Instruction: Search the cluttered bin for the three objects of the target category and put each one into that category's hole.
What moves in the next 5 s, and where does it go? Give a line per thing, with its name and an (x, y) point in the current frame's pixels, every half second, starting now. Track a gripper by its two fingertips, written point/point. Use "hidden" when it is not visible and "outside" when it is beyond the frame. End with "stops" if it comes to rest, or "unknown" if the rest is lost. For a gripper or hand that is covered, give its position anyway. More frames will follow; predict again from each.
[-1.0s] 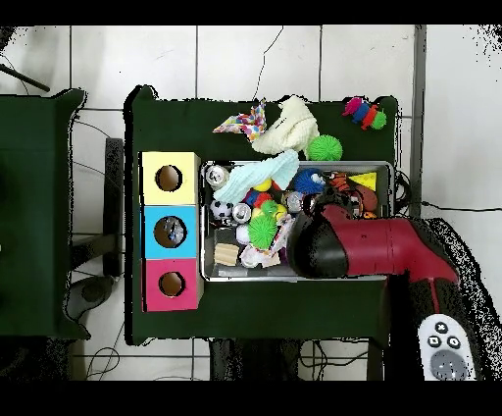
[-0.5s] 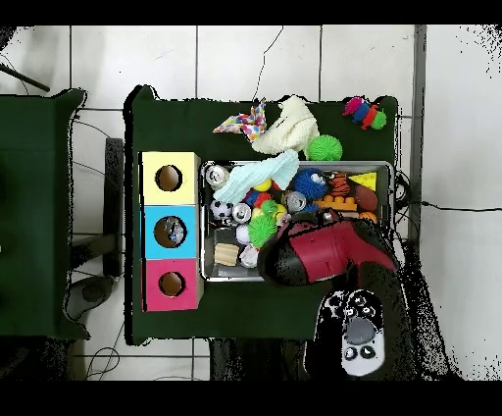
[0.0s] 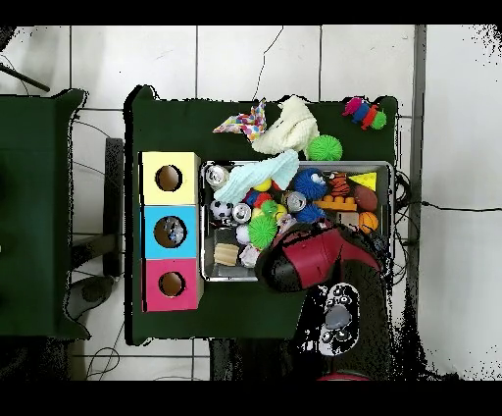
gripper: (323, 219)/(323, 219) (339, 222)/(339, 222) (340, 226)/(340, 226) (318, 221)/(318, 221) (315, 205)/(315, 205) (323, 204)/(323, 204) (330, 202)/(330, 202) (369, 197)/(369, 197) (378, 194)/(378, 194) (372, 192)/(372, 192) (370, 191)/(370, 191)

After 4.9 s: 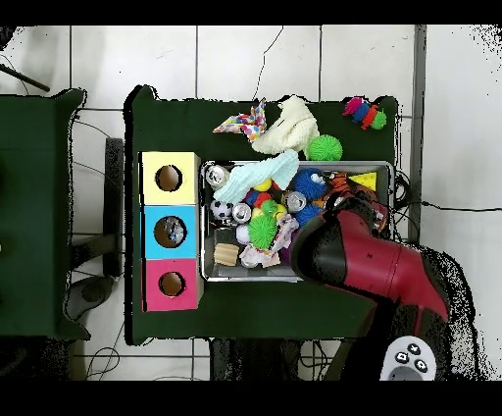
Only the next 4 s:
gripper: (371, 192)/(371, 192) (367, 188)/(367, 188) (375, 173)/(375, 173) (374, 154)/(374, 154) (365, 142)/(365, 142) (370, 142)/(370, 142) (373, 138)/(373, 138) stops

